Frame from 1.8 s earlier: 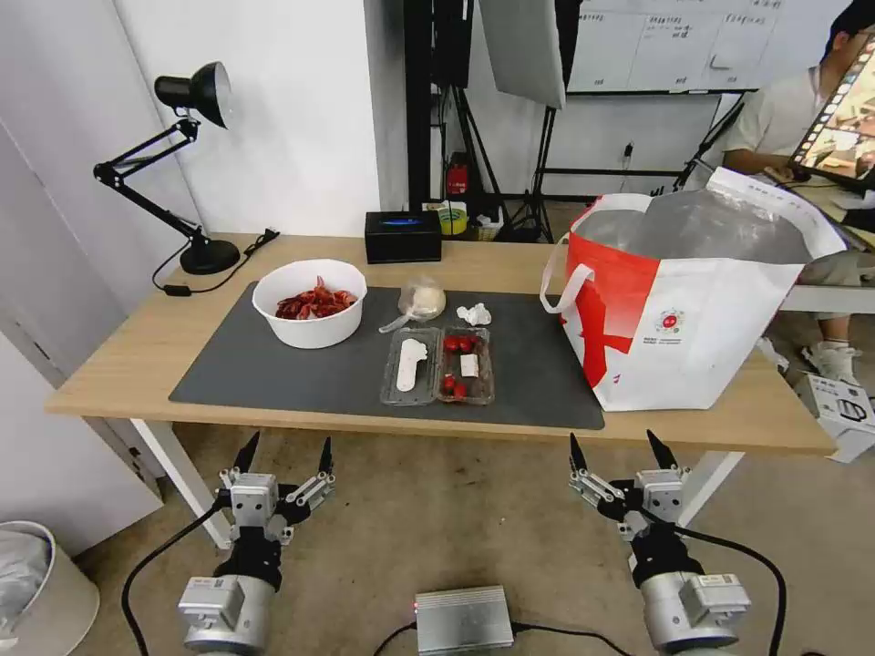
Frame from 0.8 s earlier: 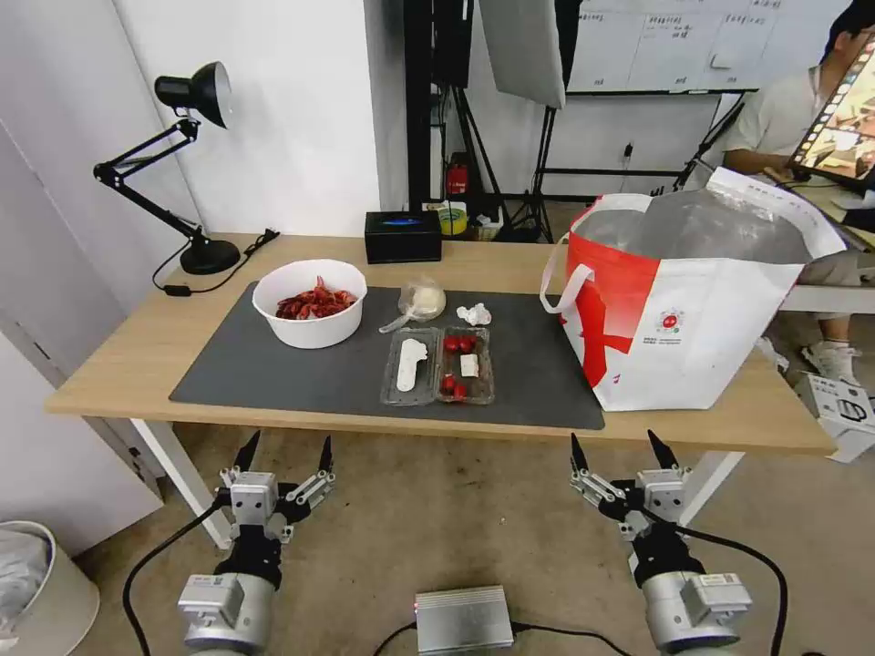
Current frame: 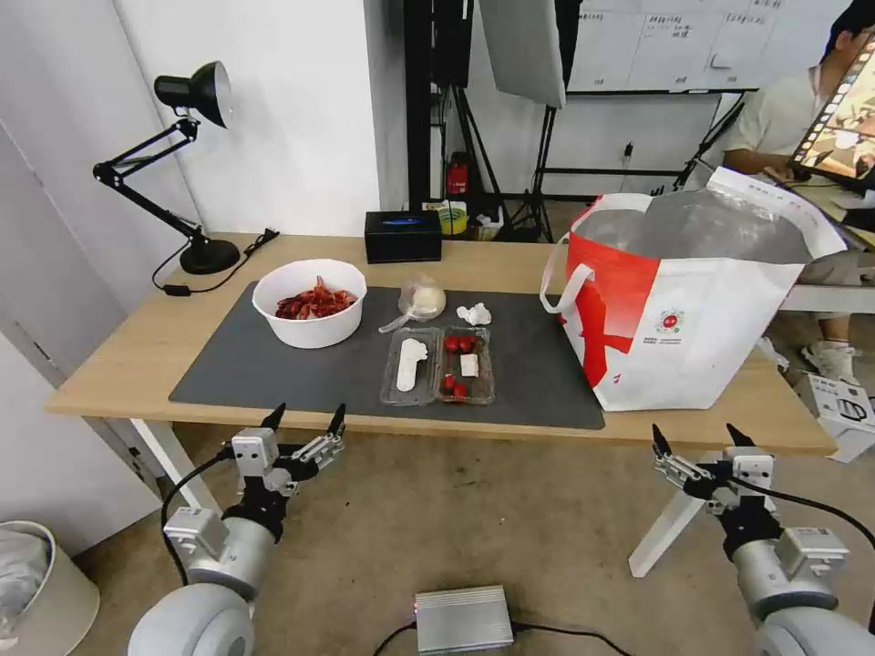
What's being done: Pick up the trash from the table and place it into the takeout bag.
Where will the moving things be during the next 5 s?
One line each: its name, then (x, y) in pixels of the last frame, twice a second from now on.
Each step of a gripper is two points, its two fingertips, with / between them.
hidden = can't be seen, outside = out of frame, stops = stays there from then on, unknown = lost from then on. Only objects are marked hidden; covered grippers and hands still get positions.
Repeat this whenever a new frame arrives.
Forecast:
clear plastic clamshell box with red fruit: (439, 366) (439, 366) (439, 366) (439, 366) (439, 366) (439, 366) (438, 366) (437, 364) (439, 361) (454, 360) (460, 360)
robot's left gripper: (277, 410)/(339, 408) (327, 410)/(375, 397) (356, 406)/(395, 386) (391, 414)/(423, 384) (412, 417)/(443, 385) (412, 412)/(443, 381) (412, 410)/(444, 380) (404, 404)/(438, 376) (408, 391)/(443, 368) (418, 375)/(457, 363) (430, 363)/(475, 377)
robot's right gripper: (731, 430)/(656, 430) (724, 428)/(650, 428) (721, 422)/(650, 418) (714, 415)/(645, 409) (712, 422)/(644, 415) (716, 426)/(648, 418) (721, 430)/(653, 420) (718, 435)/(650, 424) (715, 440)/(648, 429) stops

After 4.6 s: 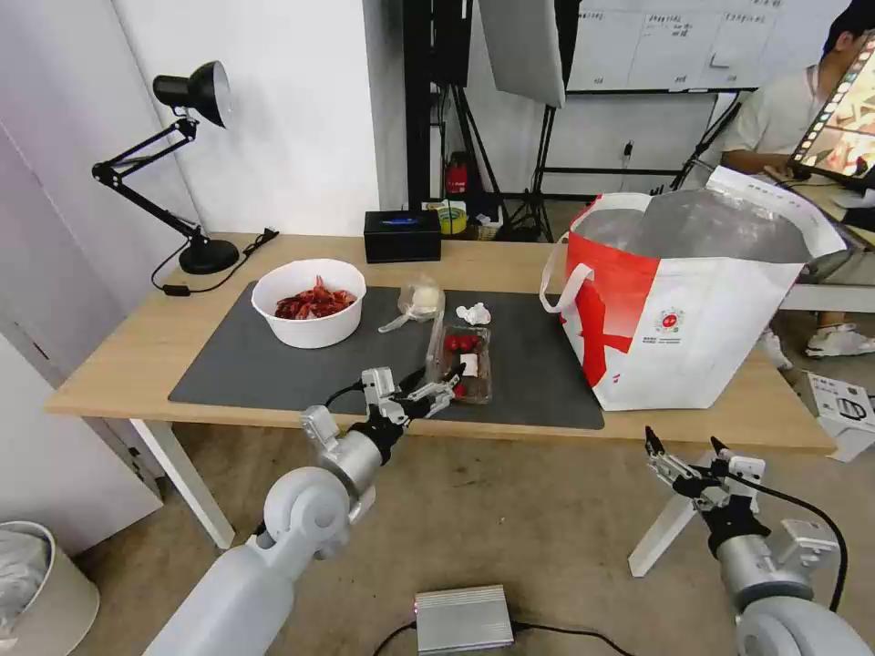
robot's left gripper: (422, 372)/(464, 365) (434, 364)/(480, 380) (453, 363)/(499, 396) (444, 344)/(468, 359) (463, 364)/(463, 364) (467, 366)/(467, 366) (460, 365)/(460, 365) stops
robot's right gripper: (714, 442)/(648, 431) (709, 443)/(644, 433) (711, 443)/(646, 432) (676, 419)/(616, 411) (642, 386)/(589, 377) (611, 373)/(567, 356) (558, 356)/(530, 325) (521, 354)/(499, 320) (499, 367)/(475, 333) (489, 366)/(465, 333) (478, 363)/(462, 342)

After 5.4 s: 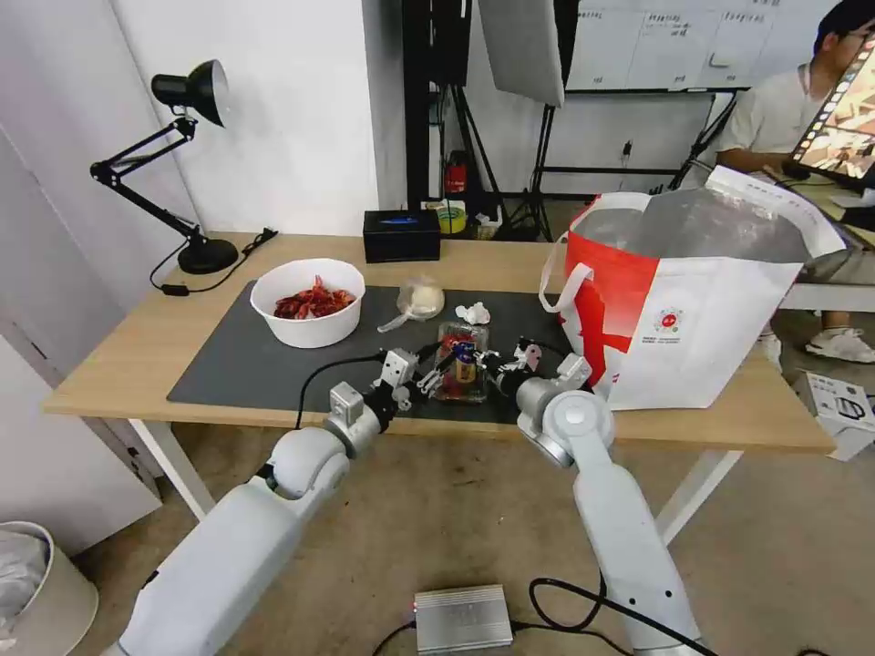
clear plastic clamshell box with red fruit: (461, 362) (461, 361) (469, 354) (483, 323) (530, 268) (601, 222) (647, 220) (693, 218) (705, 223) hidden hidden
robot's left gripper: (441, 345)/(457, 355) (385, 325)/(425, 346) (335, 337)/(385, 357) (297, 343)/(350, 360) (285, 353)/(340, 369) (291, 363)/(345, 379) (302, 372)/(355, 388) (307, 375)/(360, 391) stops
robot's right gripper: (473, 360)/(468, 355) (473, 354)/(473, 354) (478, 341)/(477, 340) (487, 309)/(487, 309) (534, 257)/(533, 256) (629, 177)/(629, 176) (723, 160)/(723, 159) (749, 183)/(749, 182) (728, 213)/(728, 213) (723, 218)/(723, 213) (721, 242)/(719, 202)

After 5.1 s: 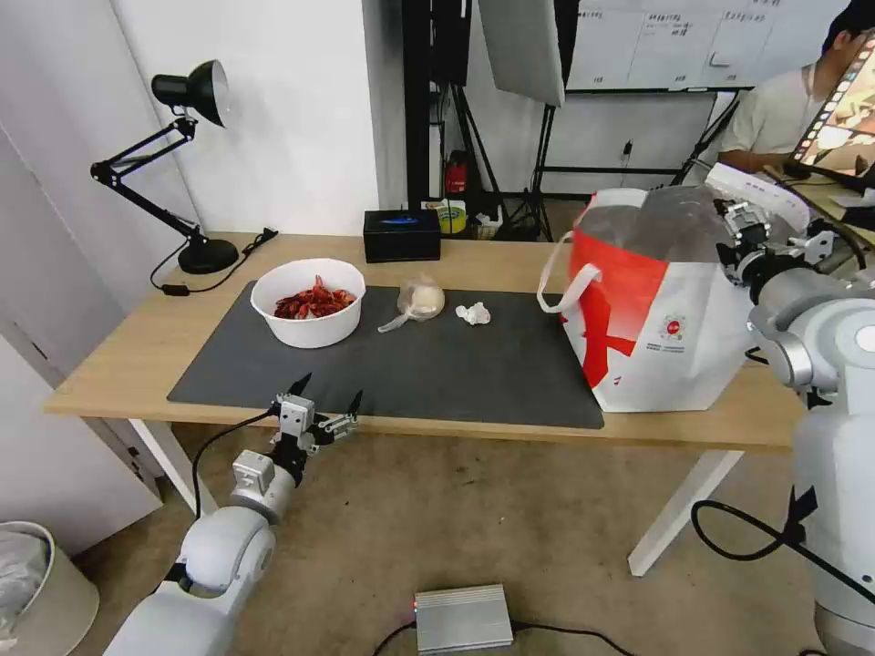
robot's left gripper: (308, 376)/(362, 392) (305, 374)/(359, 390) (298, 371)/(354, 387) (299, 370)/(355, 386) (293, 372)/(349, 387) (285, 381)/(342, 394) (285, 398)/(343, 409) (279, 402)/(339, 412) (278, 404)/(338, 414) (277, 398)/(338, 407) (262, 401)/(324, 408)
robot's right gripper: (721, 246)/(719, 201) (722, 233)/(721, 176) (735, 178)/(725, 132) (692, 259)/(643, 246) (693, 324)/(628, 318) (684, 366)/(617, 363) (625, 409)/(566, 407) (612, 410)/(552, 410) (610, 394)/(551, 396) (570, 353)/(516, 357) (553, 300)/(502, 301)

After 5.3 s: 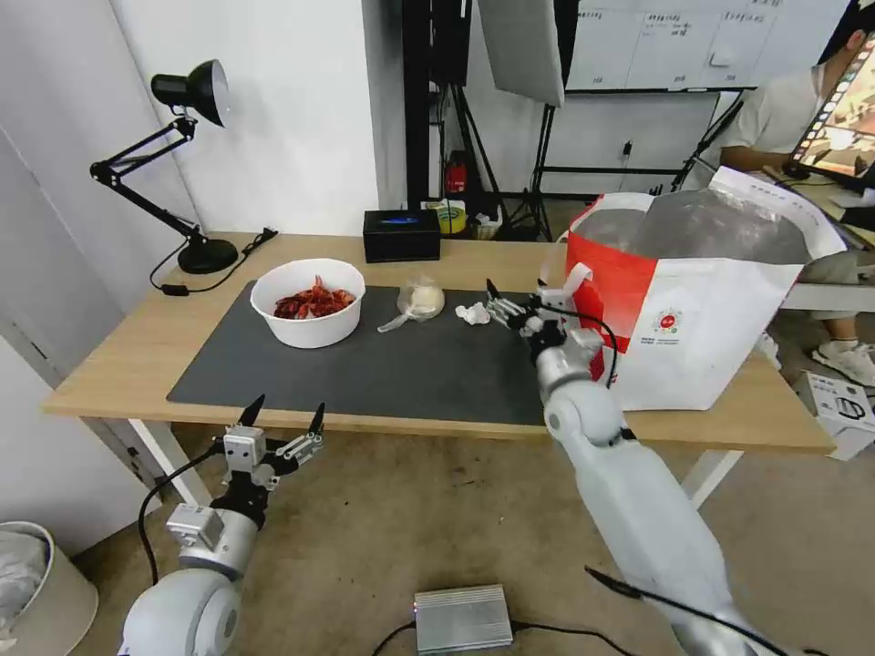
crumpled white tissue: (473, 314) (473, 314) (473, 314) (473, 314) (473, 314) (472, 314) (470, 313) (470, 311) (470, 310) (484, 312) (505, 305)
robot's right gripper: (542, 286)/(492, 286) (516, 264)/(467, 265) (500, 283)/(453, 287) (498, 293)/(452, 297) (499, 304)/(454, 307) (494, 306)/(460, 308) (480, 310)/(473, 310) (478, 311)/(478, 312) (472, 308)/(472, 308) (483, 317)/(483, 317) (510, 309)/(509, 309)

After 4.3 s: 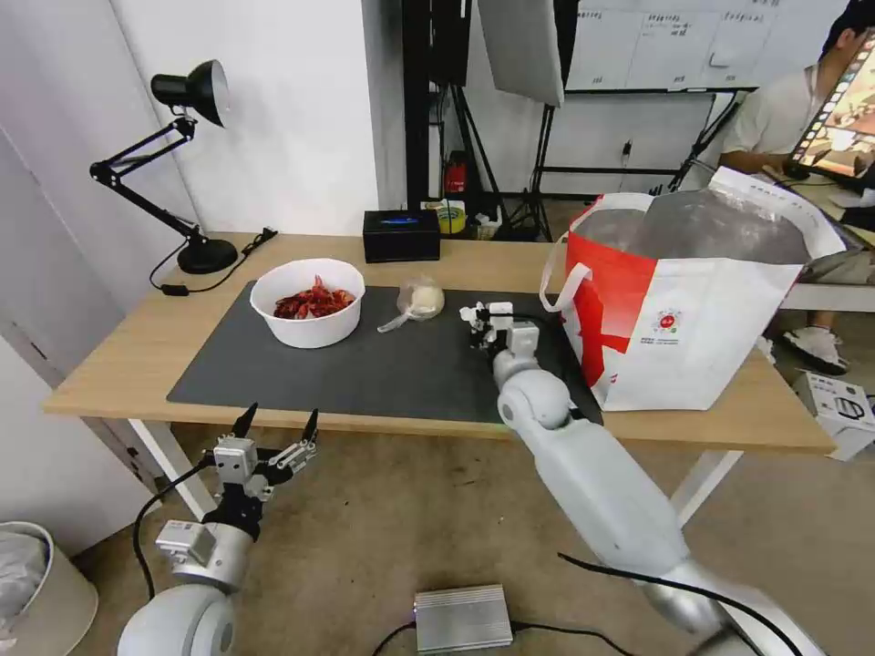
crumpled white tissue: (476, 314) (496, 308) (529, 281) (603, 220) (706, 168) (751, 181) (762, 197) (765, 213) (753, 232) hidden hidden
robot's left gripper: (254, 408)/(317, 412) (258, 409)/(320, 414) (270, 408)/(331, 414) (282, 407)/(343, 415) (286, 408)/(346, 416) stops
robot's right gripper: (479, 313)/(479, 313) (493, 323)/(493, 323) (523, 289)/(522, 289) (616, 222)/(616, 222) (710, 165)/(710, 165) (770, 173)/(770, 173) (785, 198)/(784, 198) (783, 213)/(782, 213) (791, 223)/(763, 216) (801, 231)/(744, 213) (777, 185)/(723, 170)

